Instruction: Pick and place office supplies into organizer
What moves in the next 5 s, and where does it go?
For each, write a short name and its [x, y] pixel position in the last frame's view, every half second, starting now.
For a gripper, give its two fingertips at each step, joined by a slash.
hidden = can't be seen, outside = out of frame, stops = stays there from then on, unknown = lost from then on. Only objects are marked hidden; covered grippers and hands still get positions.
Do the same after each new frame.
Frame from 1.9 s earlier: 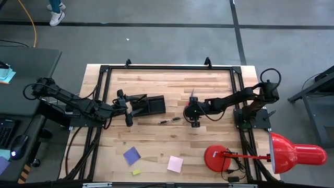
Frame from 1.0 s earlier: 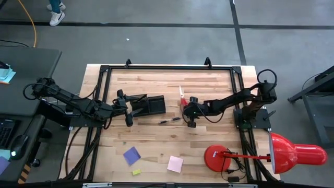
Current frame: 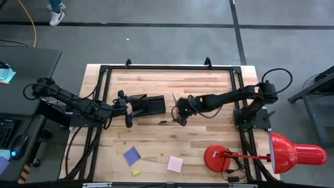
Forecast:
red-handled scissors: [178, 104] [178, 104] [177, 104] [177, 104] [177, 104] [178, 103] [180, 102] [182, 108] [180, 121] [178, 124] [176, 127]
robot's left gripper: [140, 100]/[143, 109] [140, 100]/[143, 110] [140, 101]/[143, 110] [140, 101]/[143, 110] [140, 101]/[143, 110] [140, 100]/[143, 110] [140, 100]/[143, 110] [146, 106]/[149, 115] [151, 118]/[151, 127] [151, 119]/[151, 128] [157, 117]/[155, 126]
robot's right gripper: [178, 113]/[179, 111] [180, 108]/[184, 105] [181, 113]/[185, 109] [180, 114]/[184, 110] [181, 115]/[184, 112] [184, 113]/[185, 113] [189, 111]/[189, 110] [190, 113]/[190, 113] [189, 123]/[189, 123] [184, 130]/[184, 130] [183, 131]/[183, 131]

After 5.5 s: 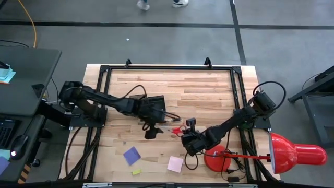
robot's left gripper: [165, 123]/[163, 133] [163, 127]/[161, 135] [162, 132]/[161, 133] [162, 132]/[161, 133] [162, 133]/[162, 133] [164, 135]/[163, 137] [165, 137]/[165, 141] [164, 137]/[164, 139] [165, 135]/[165, 136] [166, 134]/[166, 134] [166, 130]/[166, 130]
robot's right gripper: [183, 133]/[183, 132] [182, 134]/[182, 134] [182, 134]/[182, 134] [182, 133]/[182, 133] [182, 131]/[182, 130] [183, 129]/[183, 129] [184, 127]/[183, 127] [184, 127]/[184, 127] [184, 127]/[184, 126] [186, 126]/[186, 123] [187, 125]/[186, 122]

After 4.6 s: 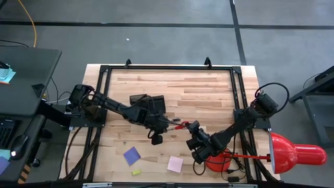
red-handled scissors: [178, 127] [180, 126] [176, 126] [158, 123] [147, 123] [146, 123] [145, 124] [145, 123] stops
robot's left gripper: [166, 133]/[166, 133] [166, 130]/[166, 130] [168, 129]/[168, 129] [154, 126]/[154, 126] [148, 127]/[148, 127] [144, 130]/[144, 130] [145, 126]/[145, 126] [145, 124]/[145, 124] stops
robot's right gripper: [186, 125]/[186, 123] [187, 125]/[187, 122] [190, 130]/[191, 125] [183, 129]/[184, 123] [163, 128]/[163, 123] [170, 121]/[171, 115] [171, 121]/[170, 116] [158, 125]/[157, 118] [156, 128]/[154, 119] [154, 125]/[152, 118] [153, 123]/[153, 122]

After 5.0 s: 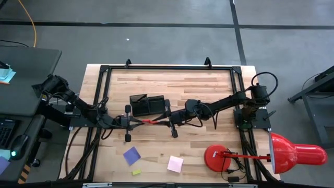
red-handled scissors: [146, 122] [149, 116] [149, 103] [144, 96] [141, 95] [141, 97] [142, 99] stops
robot's left gripper: [145, 122]/[145, 123] [140, 107]/[143, 114] [133, 103]/[138, 112] [133, 104]/[138, 112] [133, 104]/[138, 112] [134, 104]/[138, 113] [134, 105]/[138, 113] [135, 107]/[139, 115] stops
robot's right gripper: [153, 123]/[153, 122] [152, 117]/[152, 117] [152, 103]/[152, 103] [146, 95]/[146, 95] [143, 95]/[143, 94] [142, 97]/[142, 95] [141, 101]/[141, 94] [143, 128]/[141, 123] [157, 146]/[156, 141] [163, 151]/[163, 146] [164, 150]/[164, 145]

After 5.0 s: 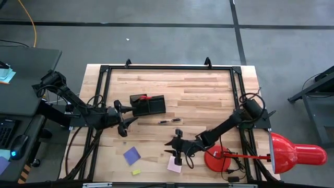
small paper clip: [162, 155] [162, 155] [162, 155] [162, 155] [162, 155] [161, 154] [159, 151] [153, 140] [148, 131] hidden hidden
robot's left gripper: [136, 109]/[138, 117] [137, 111]/[139, 119] [137, 111]/[139, 120] [137, 111]/[139, 120] [137, 112]/[139, 120] [137, 112]/[139, 120] [137, 112]/[139, 120] [137, 111]/[139, 120] [131, 120]/[130, 130] [128, 123]/[126, 133] [128, 123]/[126, 133]
robot's right gripper: [164, 150]/[164, 145] [163, 152]/[163, 147] [163, 156]/[164, 151] [161, 157]/[162, 152] [161, 157]/[162, 152] [161, 154]/[161, 152] [160, 151]/[160, 151] [152, 141]/[152, 141] [145, 128]/[145, 128] [142, 112]/[142, 112] [143, 109]/[143, 109]

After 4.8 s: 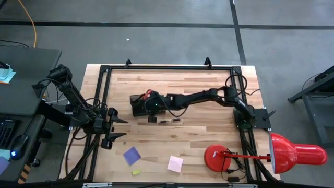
robot's left gripper: [128, 123]/[126, 133] [128, 123]/[126, 133] [128, 123]/[126, 134] [128, 123]/[127, 134] [129, 122]/[128, 132] [129, 122]/[128, 132] [134, 119]/[135, 128] [129, 131]/[129, 138] [125, 137]/[125, 143] stops
robot's right gripper: [143, 109]/[143, 109] [141, 111]/[142, 111] [141, 113]/[141, 109] [142, 133]/[141, 129] [147, 148]/[146, 145] [165, 152]/[165, 148] [188, 141]/[188, 137] stops

